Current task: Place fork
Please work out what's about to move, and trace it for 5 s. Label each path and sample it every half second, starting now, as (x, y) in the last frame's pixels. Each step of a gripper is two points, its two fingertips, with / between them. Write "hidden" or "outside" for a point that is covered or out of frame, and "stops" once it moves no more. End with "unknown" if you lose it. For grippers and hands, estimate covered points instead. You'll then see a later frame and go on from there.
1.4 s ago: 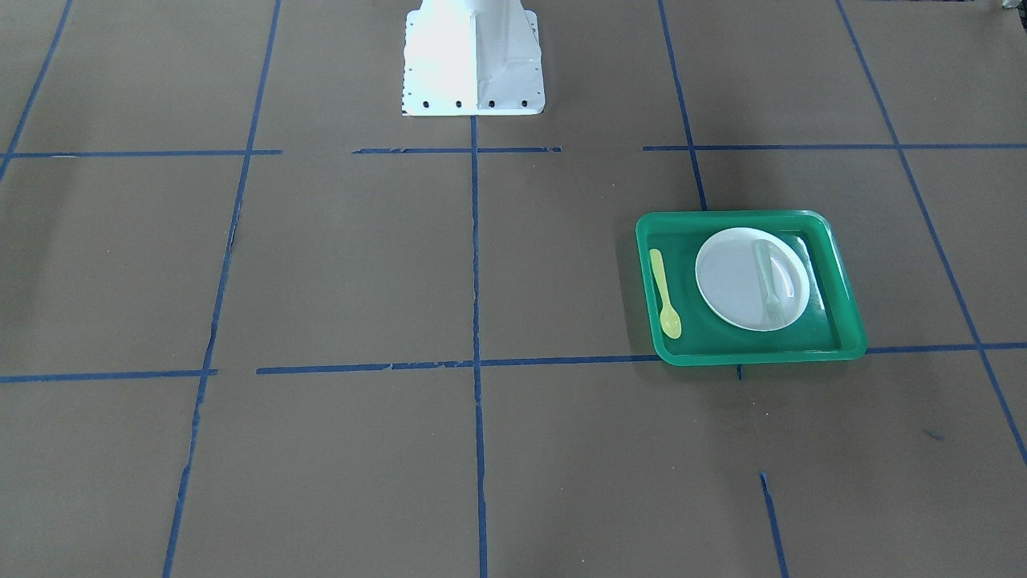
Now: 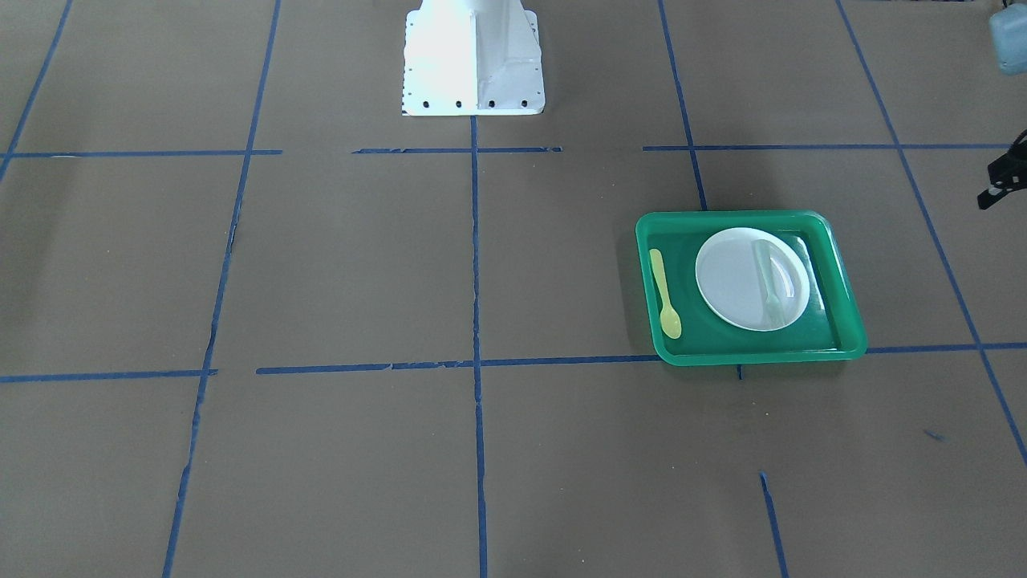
pale translucent plastic fork: (767, 278) (767, 278) (767, 278) (767, 278) (767, 278) (766, 278) (764, 278) (760, 278) (756, 278) (787, 280) (811, 281)
robot's left gripper: outside/(982, 205) (915, 254)/(856, 243) (830, 279)/(776, 274) (800, 281)/(748, 277) (794, 281)/(747, 278) (779, 276)/(745, 273) (771, 273)/(745, 271) (755, 267)/(745, 266) (756, 264)/(746, 263) (788, 272)/(777, 271) (809, 266)/(799, 266)

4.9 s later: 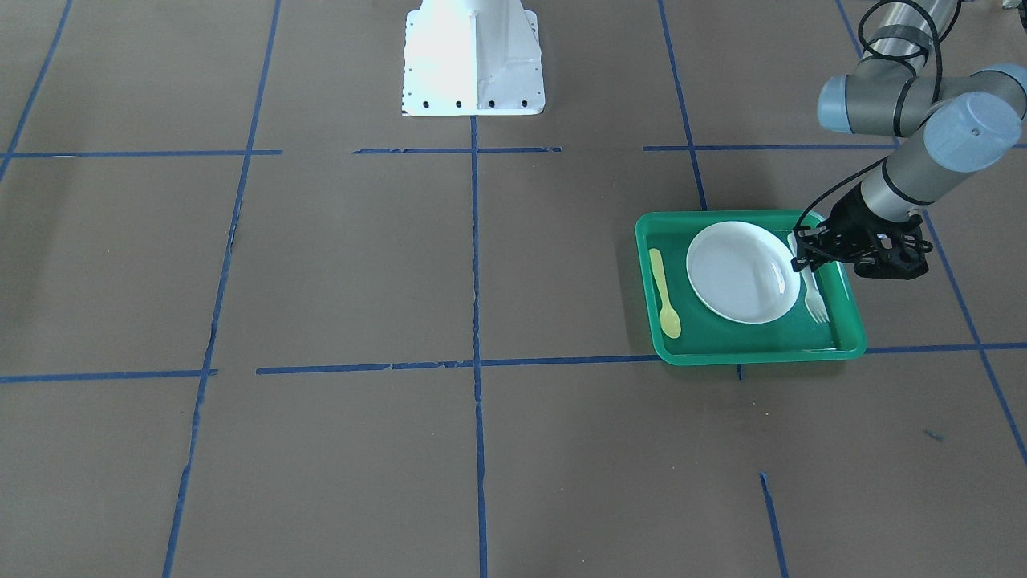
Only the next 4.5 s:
robot's left gripper: (802, 269)/(792, 268) (816, 263)/(806, 262) (826, 263)/(799, 261) (868, 264)/(818, 261) (954, 258)/(899, 253) outside outside outside outside outside

